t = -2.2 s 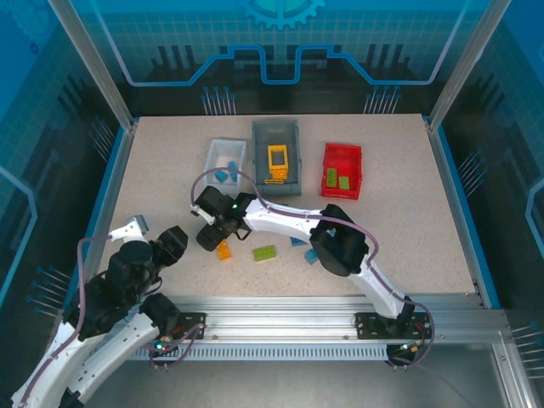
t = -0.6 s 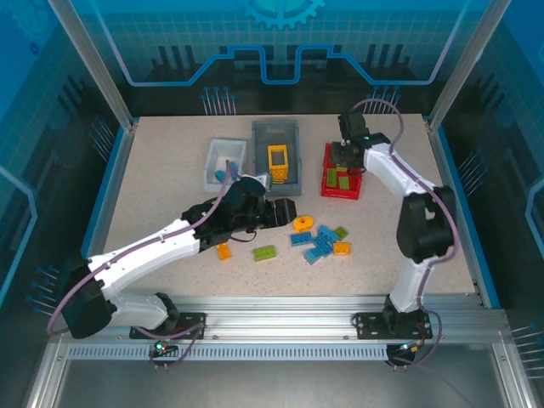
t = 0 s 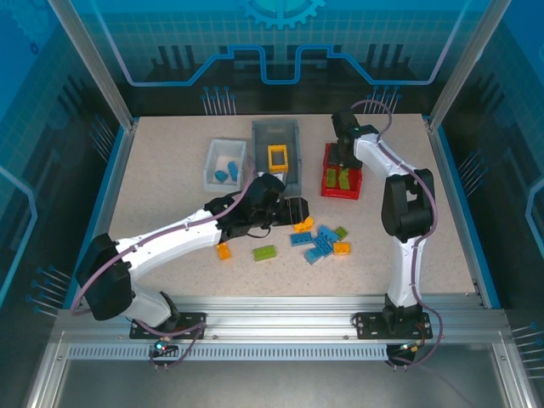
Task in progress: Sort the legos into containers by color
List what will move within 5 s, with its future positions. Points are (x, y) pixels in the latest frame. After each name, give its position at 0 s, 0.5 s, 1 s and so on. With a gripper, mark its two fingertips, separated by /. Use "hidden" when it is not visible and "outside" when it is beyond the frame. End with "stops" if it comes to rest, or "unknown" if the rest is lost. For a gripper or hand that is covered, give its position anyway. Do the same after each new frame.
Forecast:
long blue lego brick: (301, 239) (301, 239) hidden hidden hidden hidden hidden (225, 167) stops
robot's left gripper: (286, 211)/(305, 209) (287, 225)/(306, 234) (289, 230)/(302, 247) (293, 236)/(299, 245) (279, 238)/(284, 245) (216, 176)/(224, 175) (221, 165)/(228, 163) (214, 165)/(229, 161) (241, 192)/(260, 194) (236, 209)/(253, 211) (236, 209)/(253, 211)
robot's right gripper: (335, 162)/(349, 164) (331, 163)/(350, 164) (333, 217)/(350, 216) (333, 220)/(350, 219) (328, 220)/(345, 218) (266, 220)/(281, 210) (248, 202)/(265, 193) (261, 210)/(279, 202) (291, 215)/(309, 221) (296, 213)/(309, 227) (300, 214)/(307, 222)

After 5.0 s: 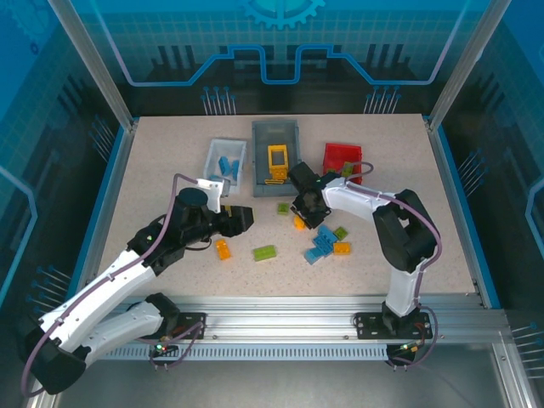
round orange lego piece: (303, 222) (289, 201) (280, 191) (271, 181) (266, 174) stops
robot's left gripper: (236, 209)/(253, 211) (229, 203)/(246, 203) (230, 192)/(248, 191) (224, 202)/(244, 199) (241, 226)/(261, 225) (295, 253)/(312, 267) (305, 253)/(317, 265) (305, 251)/(312, 258) (237, 190)/(246, 191) (216, 171)/(225, 169) (215, 170)/(231, 167)
robot's right gripper: (300, 214)/(307, 222) (287, 193)/(296, 197) (268, 167)/(276, 169) (272, 173)/(284, 173) (297, 227)/(313, 221) (328, 230)/(348, 227) (345, 233)/(366, 233) (340, 234)/(361, 232) (287, 226)/(305, 218) (270, 217)/(288, 209) (270, 217)/(289, 209)

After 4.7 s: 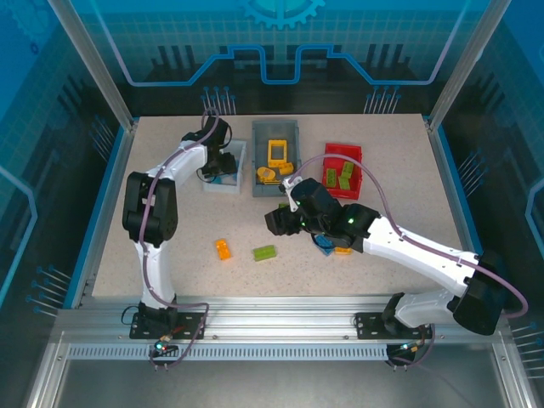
small square green lego: (283, 209) hidden hidden hidden hidden hidden hidden hidden (340, 161) stops
robot's left gripper: (215, 173)/(229, 171) (213, 161)/(230, 157) (227, 207)/(246, 205) (218, 219)/(236, 217) (222, 218)/(241, 217) (287, 199)/(308, 204) (303, 202)/(324, 209) (265, 211)/(289, 216) (205, 248)/(231, 239) (215, 256)/(230, 251) (237, 210)/(246, 208)
robot's right gripper: (270, 217)/(288, 208) (275, 217)/(295, 210) (276, 218)/(297, 217) (278, 211)/(290, 212) (287, 206)/(294, 206) (334, 172)/(341, 173) (332, 160)/(343, 163) (336, 159)/(349, 162) (286, 241)/(304, 233) (272, 260)/(291, 246) (298, 219)/(319, 213)

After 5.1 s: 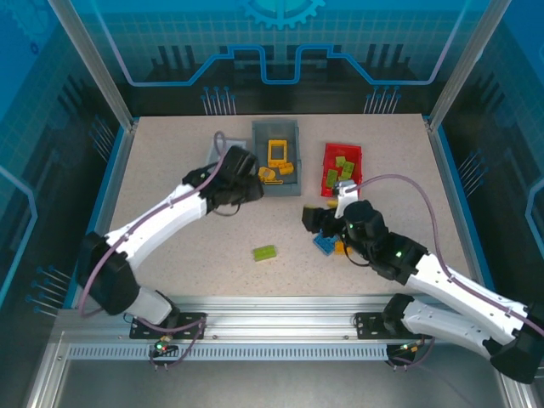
long green lego brick: (264, 252) (264, 252) (264, 252) (264, 252) (264, 252) hidden hidden hidden (339, 172) stops
robot's left gripper: (247, 192)/(256, 190) (279, 169)/(289, 167) (272, 172)/(289, 169) (275, 189)/(295, 189) (211, 219)/(230, 214) (190, 240)/(209, 234) (193, 238)/(212, 232) (220, 228)/(240, 224) (307, 201)/(329, 204) (326, 200)/(348, 207) (313, 212)/(334, 212)
robot's right gripper: (306, 207)/(328, 203) (305, 188)/(327, 187) (308, 192)/(329, 191) (320, 212)/(343, 209) (268, 264)/(282, 240) (259, 263)/(267, 242) (264, 254)/(268, 246) (289, 210)/(295, 205) (331, 163)/(339, 164) (330, 161)/(343, 164) (340, 150)/(355, 152)

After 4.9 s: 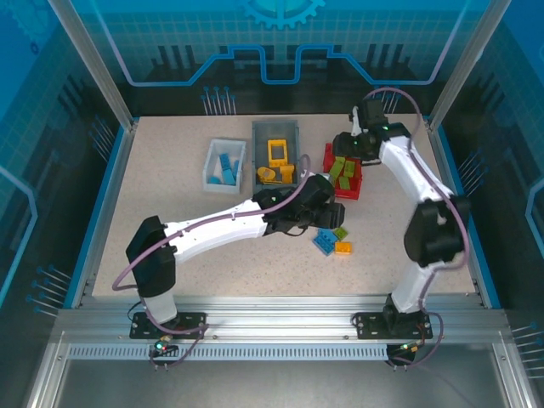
short blue lego brick: (327, 234) (327, 234) (328, 235) (330, 236) (331, 236) (330, 236) (322, 232) (300, 209) hidden hidden (215, 173)
robot's left gripper: (315, 211)/(337, 214) (308, 231)/(328, 226) (314, 236)/(333, 228) (321, 238)/(339, 230) (320, 234)/(333, 226) (320, 234)/(329, 229) (316, 233)/(322, 230) (273, 192)/(280, 189) (210, 160)/(217, 158) (212, 155)/(219, 155) (209, 155)/(224, 156)
robot's right gripper: (337, 150)/(352, 152) (348, 203)/(368, 203) (351, 216)/(370, 216) (350, 216)/(369, 216) (350, 216)/(369, 216) (350, 217)/(369, 217) (350, 217)/(368, 217) (304, 245)/(317, 232) (251, 239)/(266, 221) (243, 220)/(259, 204) (260, 211)/(279, 198)

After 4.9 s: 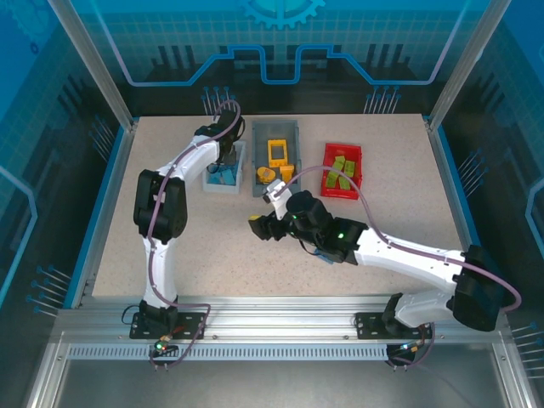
rectangular orange lego brick: hidden (344, 248) (344, 248) (344, 248) hidden hidden (275, 176) stops
robot's left gripper: (208, 157)/(223, 159) (242, 161)/(265, 164) (281, 233)/(300, 242) (287, 233)/(305, 243) (287, 232)/(306, 241) (252, 202)/(275, 204) (236, 198)/(259, 197) (241, 202)/(265, 202) (278, 238)/(300, 233) (311, 261)/(329, 245) (318, 266)/(329, 251)
robot's right gripper: (252, 216)/(271, 201) (326, 206)/(347, 210) (336, 241)/(356, 255) (335, 241)/(348, 254) (342, 245)/(348, 252) (302, 187)/(311, 189) (270, 166)/(278, 166) (270, 170)/(285, 169) (316, 184)/(337, 182) (343, 227)/(364, 222) (344, 230)/(365, 226)

